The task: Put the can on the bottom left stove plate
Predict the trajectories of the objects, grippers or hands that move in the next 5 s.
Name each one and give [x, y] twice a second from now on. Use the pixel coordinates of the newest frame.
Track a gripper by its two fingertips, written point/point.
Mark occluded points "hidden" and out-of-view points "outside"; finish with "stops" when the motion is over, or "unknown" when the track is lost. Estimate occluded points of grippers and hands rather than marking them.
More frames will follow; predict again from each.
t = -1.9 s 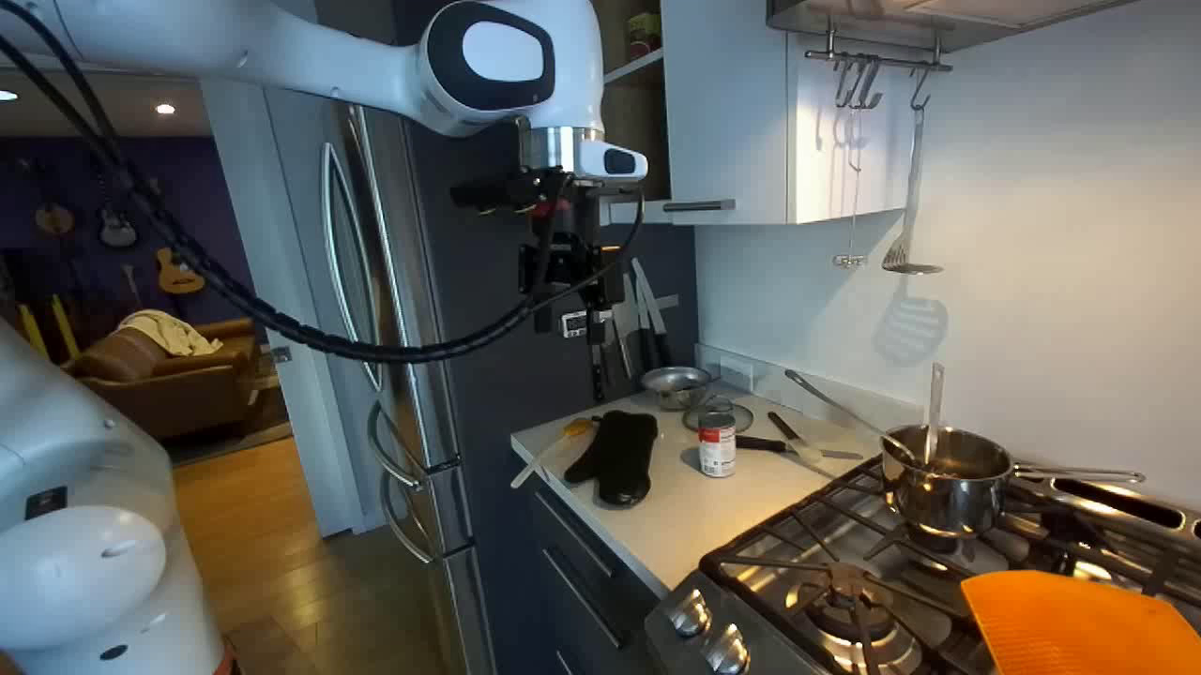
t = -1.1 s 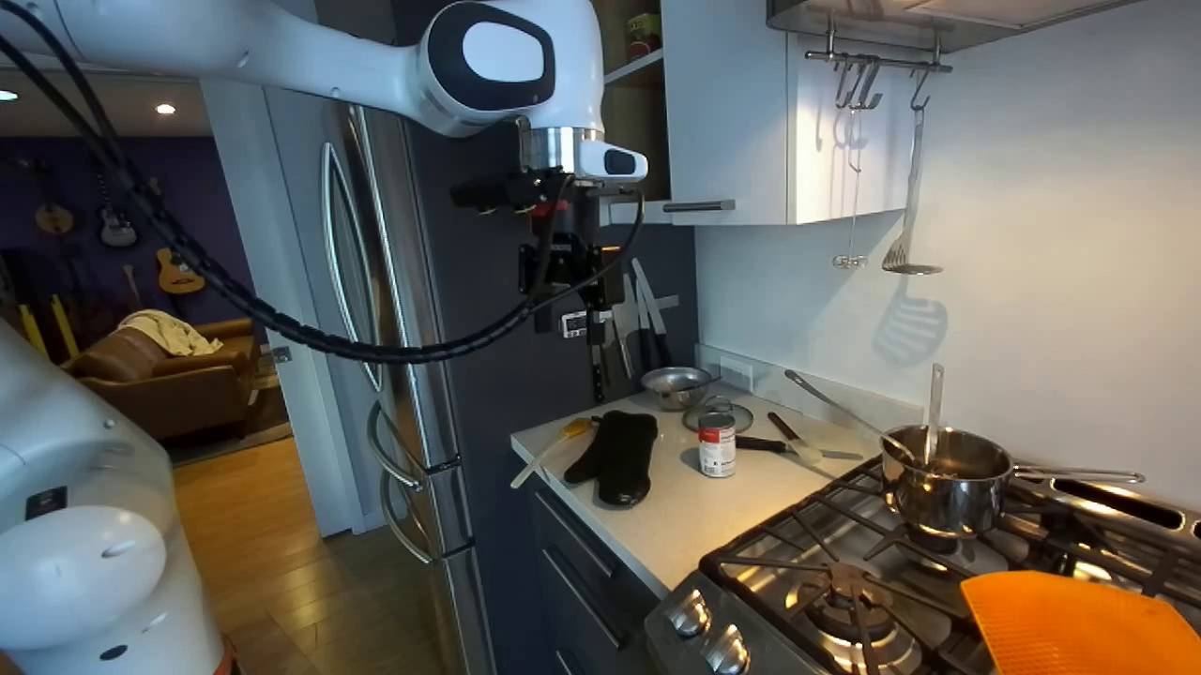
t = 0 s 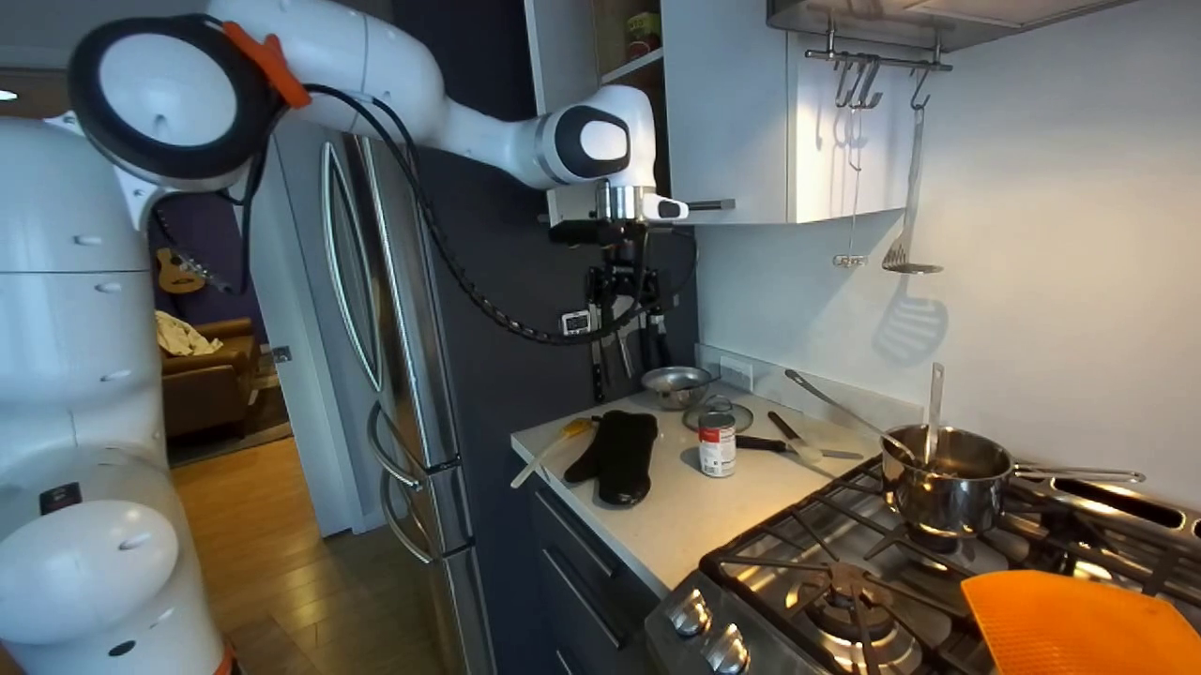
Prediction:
gripper: [653, 340]/[611, 334] [690, 365]/[656, 357] [698, 373]/[666, 366] [699, 372]/[667, 364] [706, 382]/[674, 375] [721, 403]/[688, 395] [727, 414]/[694, 405] [731, 421]/[698, 411] [731, 427]/[698, 417] [731, 433]/[698, 423] [732, 437]/[700, 426]

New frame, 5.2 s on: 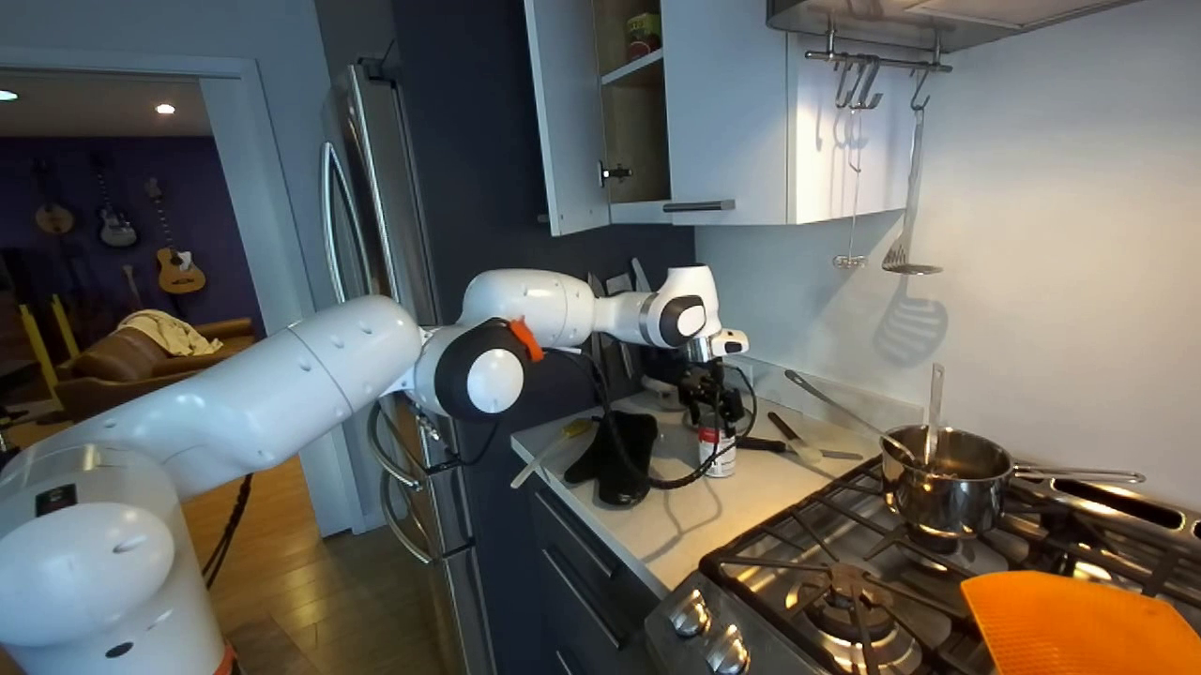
red and white can: [717, 444] [719, 444] [721, 446] [726, 434] [745, 420] [761, 416] [766, 430] [769, 449] [768, 469] [766, 489] [779, 501]
gripper: [733, 437]/[701, 426] [733, 437]/[705, 427] [734, 438]/[707, 428] [738, 425]/[714, 415] [756, 411]/[737, 398] [770, 405]/[759, 388] [766, 418]/[766, 396] [763, 444]/[774, 420] [756, 485]/[778, 459] [745, 487]/[768, 461] [766, 492]/[787, 464]

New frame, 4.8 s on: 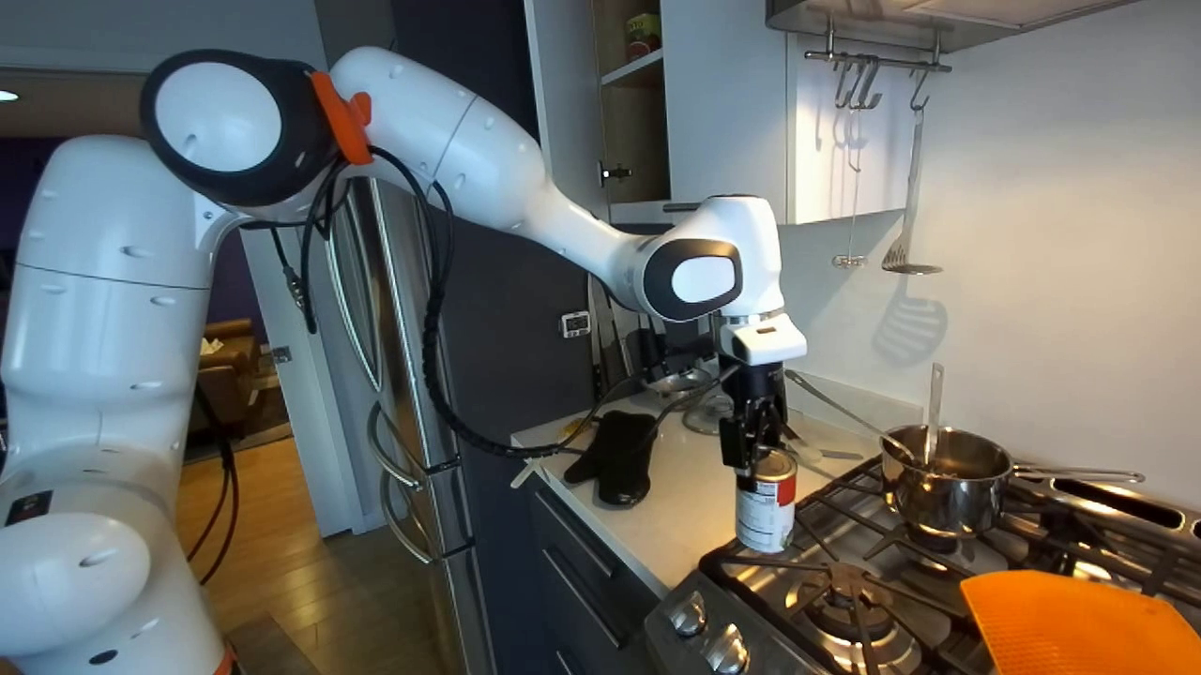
red and white can: [766, 501] [799, 501] [826, 508] [838, 520] [841, 528] [844, 530] stops
gripper: [751, 491]/[773, 465] [787, 493]/[806, 465] [814, 499]/[831, 472] [828, 511]/[843, 484] [830, 519]/[844, 492] [834, 522]/[848, 495] [836, 525]/[850, 498] [837, 524]/[851, 497] [840, 525]/[853, 498] [840, 522]/[856, 490] [834, 507]/[846, 477]

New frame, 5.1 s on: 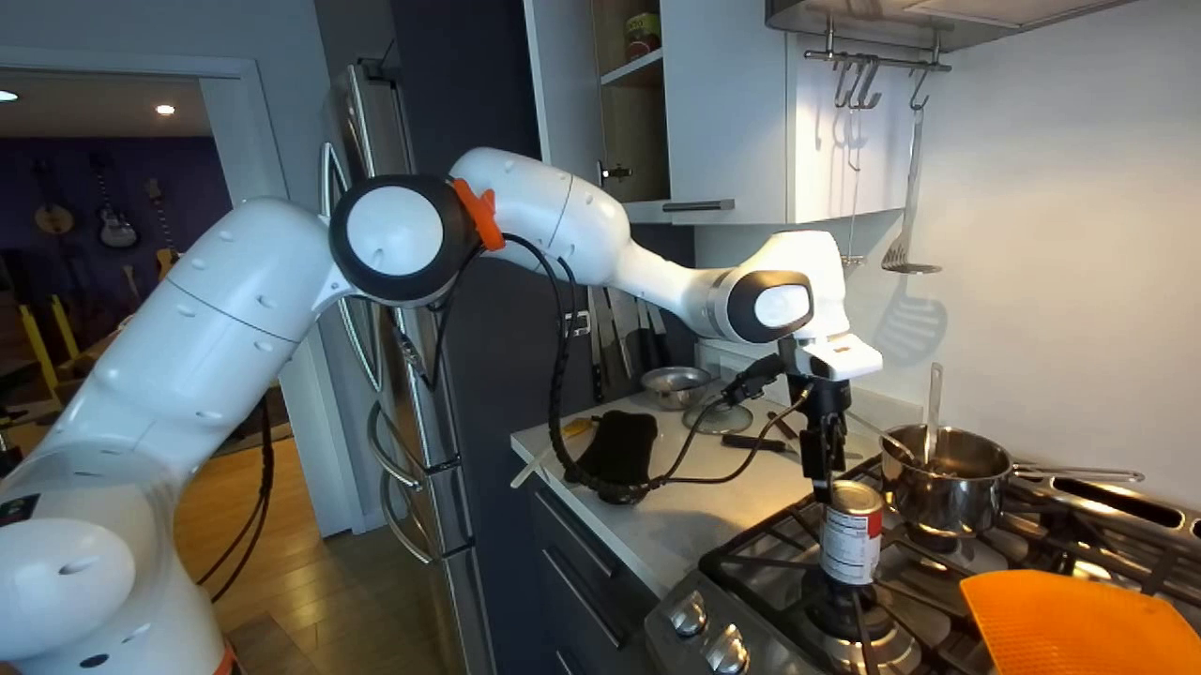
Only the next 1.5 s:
gripper: [829, 504]/[841, 474] [793, 469]/[790, 446] [747, 442]/[727, 430] [728, 450]/[691, 450]

